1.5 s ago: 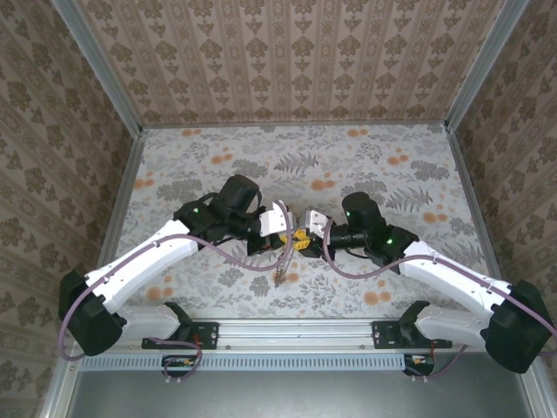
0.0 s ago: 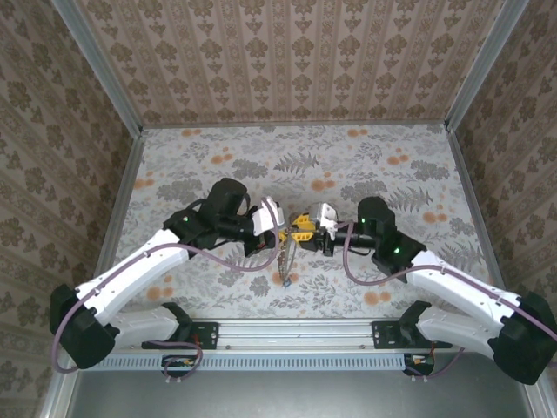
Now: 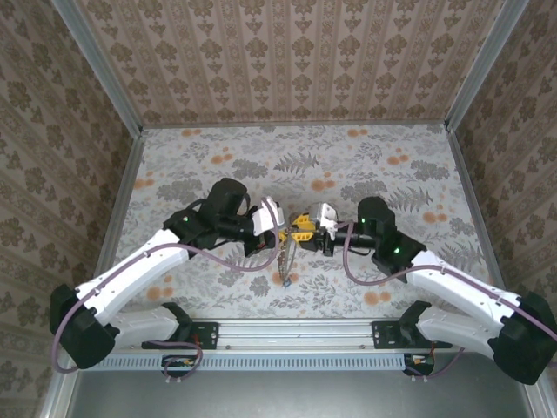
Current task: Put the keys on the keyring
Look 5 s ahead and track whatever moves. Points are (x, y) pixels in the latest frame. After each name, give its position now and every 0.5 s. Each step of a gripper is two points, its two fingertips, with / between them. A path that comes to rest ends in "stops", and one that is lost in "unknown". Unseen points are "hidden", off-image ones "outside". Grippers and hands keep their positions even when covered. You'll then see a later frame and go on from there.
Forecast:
key with blue tag: (286, 282) (289, 284) (293, 285) (299, 285) (305, 283) (294, 284) (286, 290) (297, 291) (302, 292) (300, 294) (297, 297)
robot's left gripper: (285, 238)/(285, 238) (285, 240)/(285, 240) (288, 242)/(288, 242) (282, 240)/(283, 246) (282, 233)/(284, 244) (283, 231)/(285, 242) (280, 231)/(283, 242) (279, 238)/(283, 251) (286, 242)/(288, 251) (286, 240)/(290, 254) (285, 247)/(287, 261)
robot's right gripper: (291, 235)/(293, 225) (294, 247)/(295, 235) (291, 244)/(292, 239) (288, 240)/(288, 239) (289, 233)/(289, 232) (287, 236)/(287, 235) (287, 237)/(287, 236) (287, 237)/(288, 237) (287, 237)/(288, 237) (287, 239)/(288, 238) (289, 244)/(289, 244)

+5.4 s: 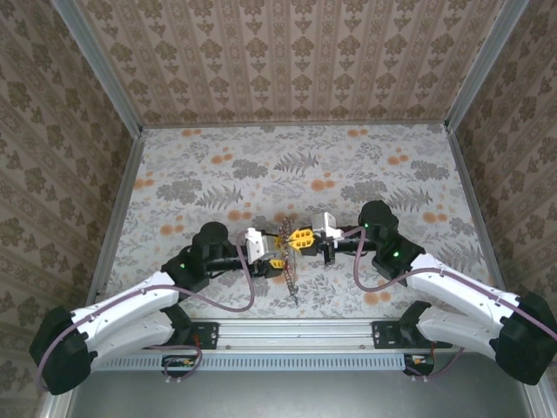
key with blue tag: (295, 299) (295, 297) (295, 295) (294, 298) (297, 297) (303, 294) (303, 301) (299, 298) (289, 295) (279, 293) (277, 292)
robot's left gripper: (288, 248)/(290, 262) (287, 251)/(288, 256) (278, 243)/(282, 256) (284, 252)/(286, 261) (289, 252)/(291, 264) (289, 256)/(289, 257) (280, 256)/(280, 257) (279, 249)/(279, 250) (277, 231)/(277, 232) (270, 230)/(270, 231) (273, 225)/(273, 225)
robot's right gripper: (288, 243)/(288, 242) (289, 245)/(288, 244) (290, 245)/(290, 244) (290, 244)/(290, 243) (290, 244)/(290, 243) (290, 244)/(290, 243) (292, 248)/(292, 247) (296, 246)/(296, 245) (300, 249)/(301, 238) (311, 232)/(313, 217) (304, 209)/(311, 202)

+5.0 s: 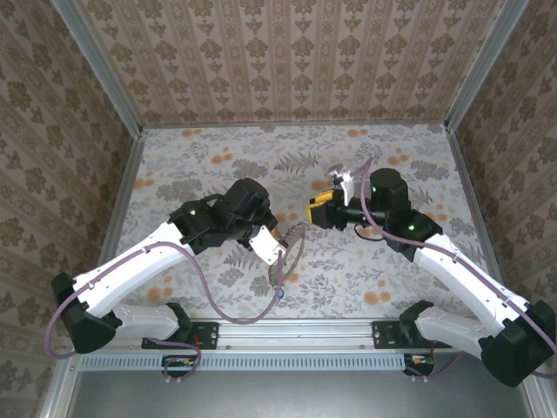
large metal keyring plate: (287, 254) (288, 252) (300, 254) (300, 253) (299, 249) (298, 246) (300, 237) (304, 225) (300, 231) (276, 230) (264, 223)
key with yellow tag: (277, 236) (282, 235) (289, 231) (292, 225) (292, 218) (292, 211) (295, 203) (299, 194) (295, 197) (269, 204) (268, 204)
key with blue tag: (280, 293) (259, 280) (263, 266) (264, 256) (280, 263) (297, 269) (303, 263) (305, 247) (298, 253) (275, 251) (263, 223)
key with red tag: hidden hidden hidden hidden hidden hidden hidden (310, 233) (303, 239) (292, 248) hidden
robot's left gripper: (273, 225)/(273, 225) (282, 221)/(282, 221) (291, 218)/(290, 218) (296, 211)/(296, 211) (294, 206)/(294, 206) (294, 200)/(288, 211) (251, 190)/(255, 211) (212, 213)/(235, 228) (172, 223)/(204, 220) (172, 235)/(198, 222) (176, 236)/(200, 223)
robot's right gripper: (305, 210)/(311, 202) (297, 217)/(302, 217) (295, 229)/(297, 227) (293, 227)/(295, 225) (293, 224)/(293, 223) (293, 221)/(293, 221) (304, 199)/(305, 198) (303, 198)/(303, 197) (301, 201)/(301, 200) (269, 210)/(270, 209) (269, 210)/(269, 210)

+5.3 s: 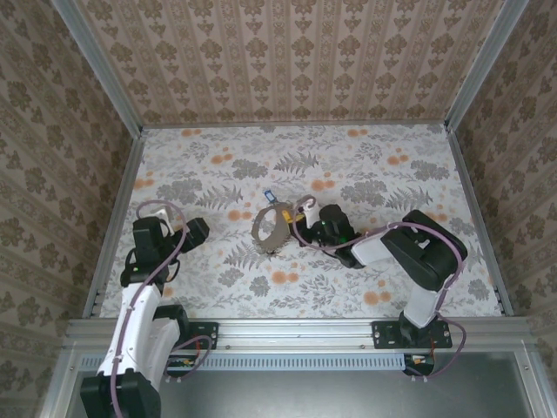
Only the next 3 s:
key with yellow tag: (288, 217) (293, 221) (299, 226) stops
robot's left gripper: (177, 237)/(202, 224) (178, 241)/(203, 227) (164, 204)/(195, 199) (182, 211)/(213, 219) (184, 202)/(213, 209) (175, 196)/(205, 199) (173, 197)/(203, 199)
robot's right gripper: (289, 222)/(291, 220) (319, 223)/(329, 222) (348, 176)/(380, 167) (371, 210)/(406, 206) (372, 198)/(403, 197) (374, 191)/(405, 192) (375, 191)/(405, 192)

